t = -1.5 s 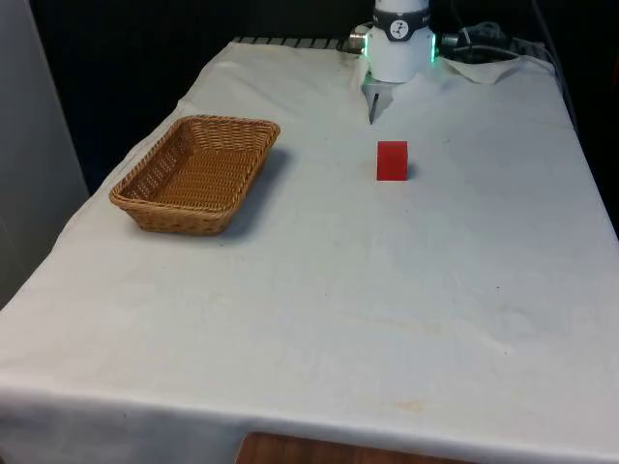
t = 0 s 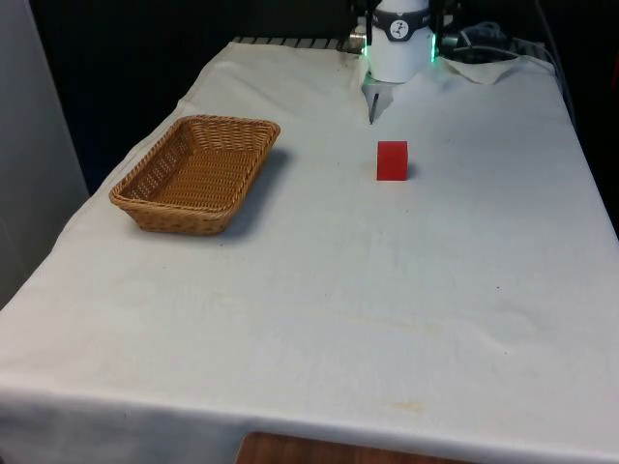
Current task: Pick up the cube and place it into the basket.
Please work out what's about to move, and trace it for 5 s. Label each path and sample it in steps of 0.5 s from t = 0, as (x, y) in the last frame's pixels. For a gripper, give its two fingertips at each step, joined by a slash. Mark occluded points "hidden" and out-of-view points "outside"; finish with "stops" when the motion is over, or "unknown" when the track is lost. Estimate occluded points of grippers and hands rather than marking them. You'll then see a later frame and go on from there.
red cube: (392, 160) (392, 160) (392, 160) (392, 160) (392, 160) (392, 160) (392, 160) (389, 160) (387, 156) (380, 133) (361, 120)
black two-finger gripper: (368, 44)/(438, 44) (367, 66)/(433, 66) (367, 87)/(429, 86) (366, 108)/(427, 108) (364, 128)/(423, 128) (363, 143)/(420, 143) (361, 158)/(417, 159) (371, 168)/(406, 169) (369, 161)/(404, 162) (362, 141)/(398, 142) (343, 128)/(380, 129)

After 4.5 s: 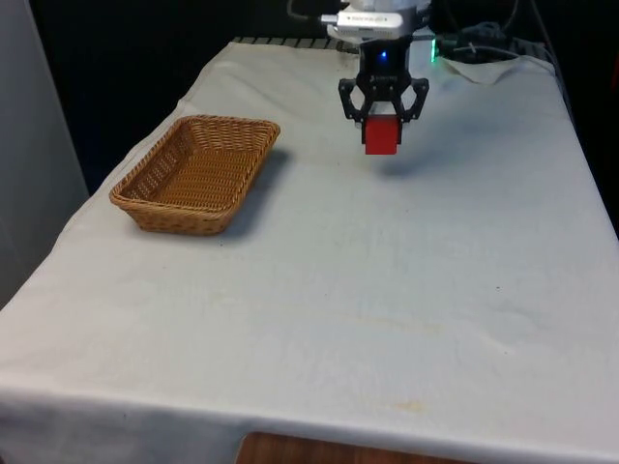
red cube: (381, 134) (362, 120) (336, 116) (299, 119) (263, 122) (229, 127) (200, 136) (185, 159) (176, 176) stops
black two-finger gripper: (364, 142)/(399, 143) (344, 129)/(381, 129) (318, 125)/(356, 126) (281, 127)/(320, 129) (245, 129)/(284, 133) (213, 133)/(250, 138) (186, 141)/(221, 148) (171, 163)/(205, 169) (160, 176)/(198, 183) (155, 169)/(201, 177) (151, 162)/(205, 170)

